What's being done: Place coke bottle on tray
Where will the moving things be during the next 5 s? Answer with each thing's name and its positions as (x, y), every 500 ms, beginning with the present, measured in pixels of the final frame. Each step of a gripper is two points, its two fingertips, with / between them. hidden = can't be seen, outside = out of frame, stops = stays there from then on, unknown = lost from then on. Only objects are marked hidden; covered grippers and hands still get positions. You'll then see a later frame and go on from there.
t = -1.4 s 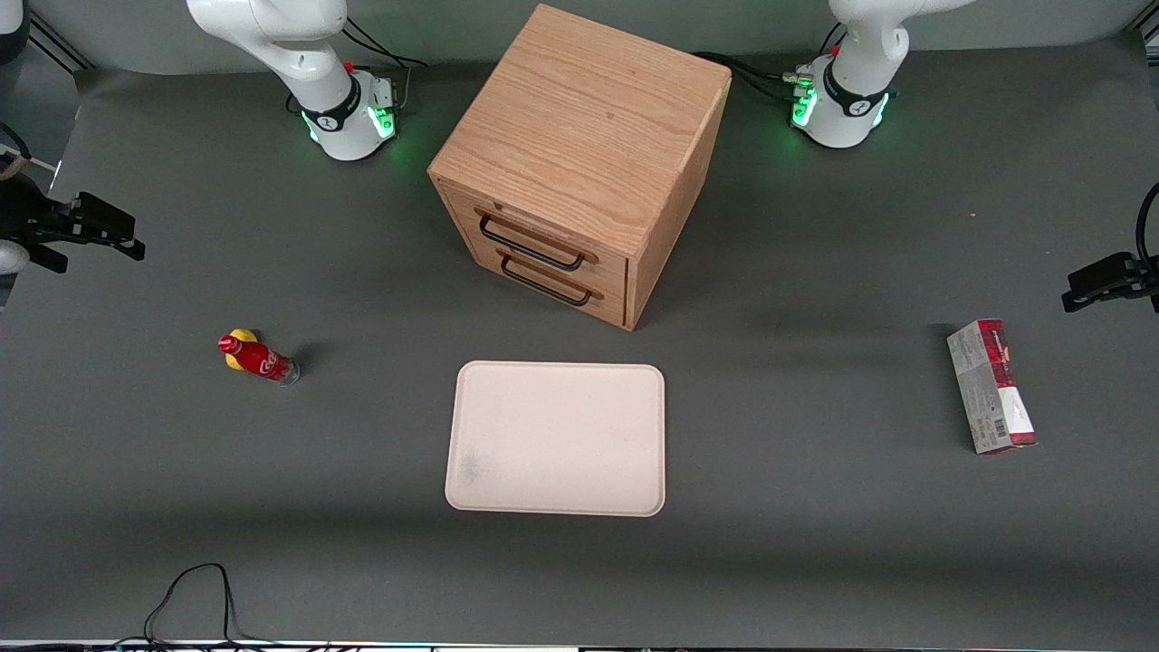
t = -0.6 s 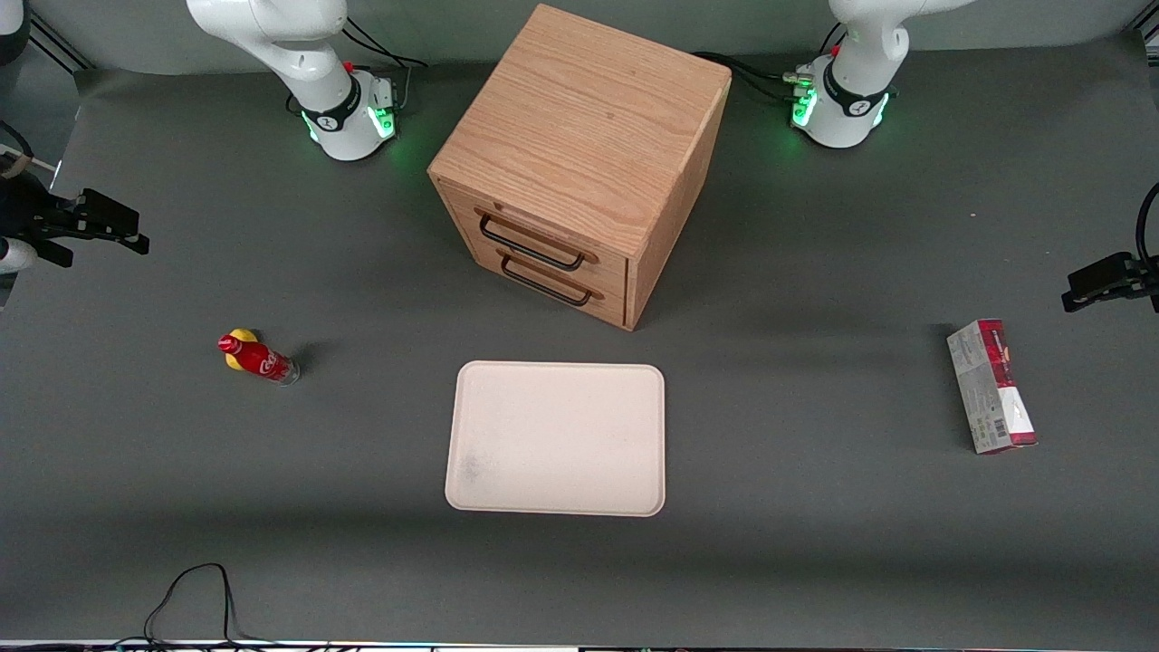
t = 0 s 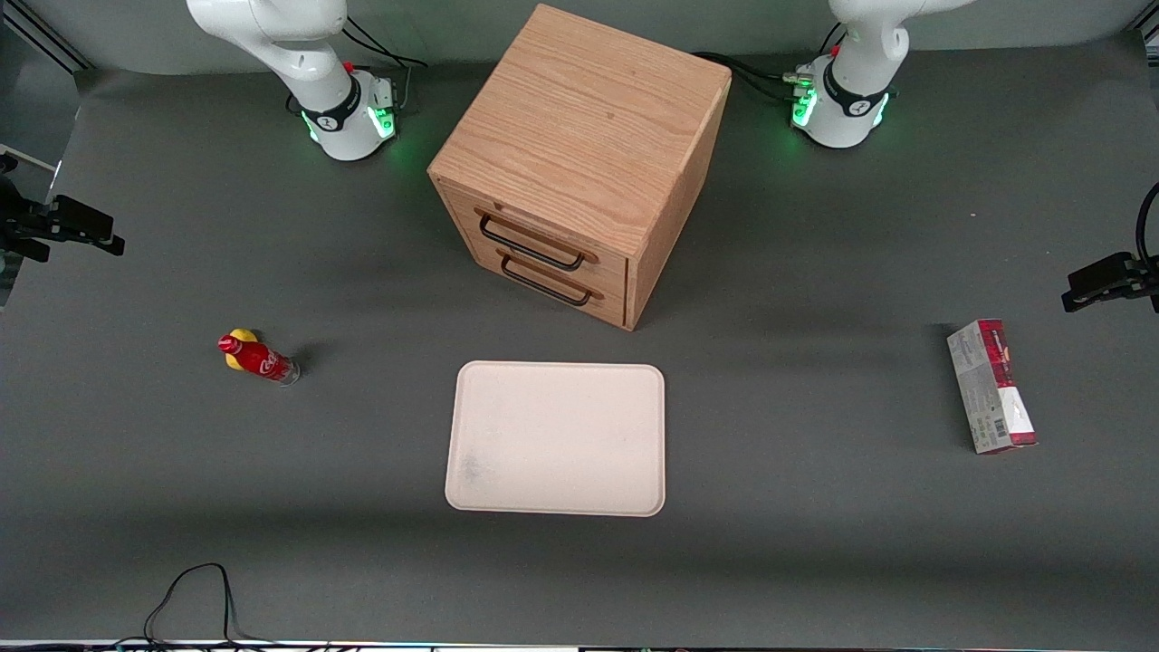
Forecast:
red coke bottle: (259, 360) (259, 360) (259, 360) (259, 360) (259, 360) (259, 360) (259, 360) (259, 360) (237, 357) (166, 312) (148, 302)
gripper: (52, 255)/(121, 250) (57, 263)/(124, 257) (116, 301)/(176, 296) (159, 320)/(215, 315) (186, 340)/(239, 334) (199, 346)/(251, 340) (208, 349)/(258, 344) (230, 350)/(250, 348) (209, 348)/(228, 345) (121, 299)/(143, 295) (79, 272)/(104, 267)

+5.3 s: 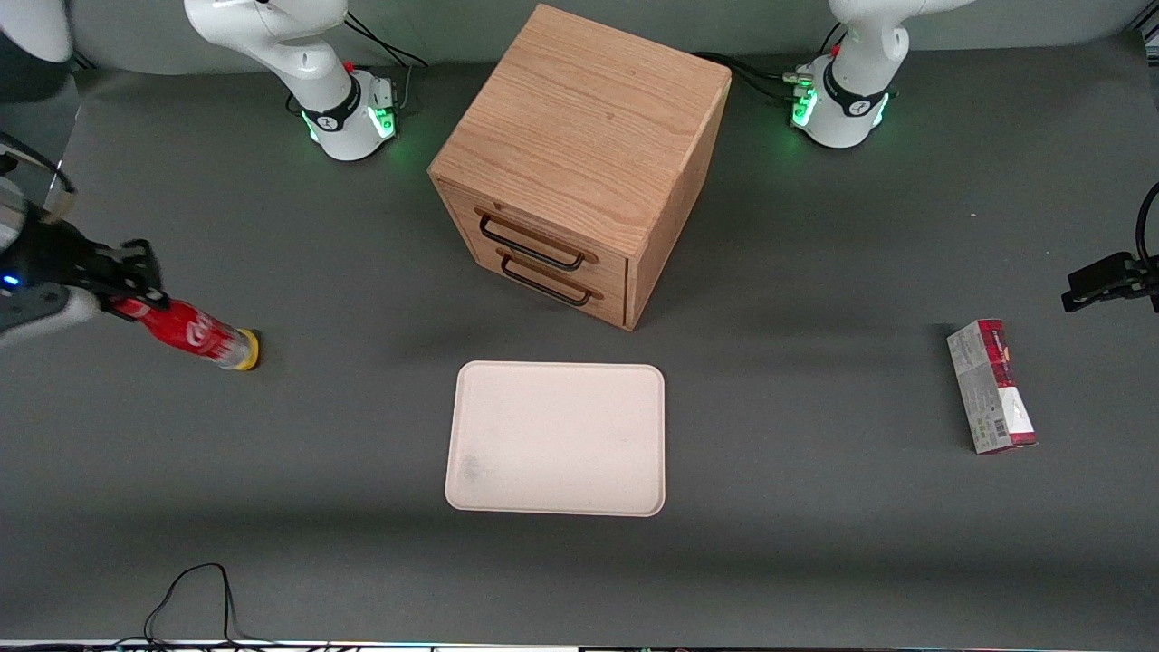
red coke bottle: (188, 330) (317, 348) (437, 368) (452, 399) (466, 430) (476, 451) stops
gripper: (142, 314)/(168, 306) (303, 362)/(326, 349) (408, 351)/(430, 338) (441, 413)/(461, 402) (458, 444)/(475, 433) (454, 453)/(481, 437) (424, 447)/(478, 416) (321, 353)/(390, 321) (165, 284)/(245, 265) (77, 251)/(150, 243) (64, 267)/(136, 261)

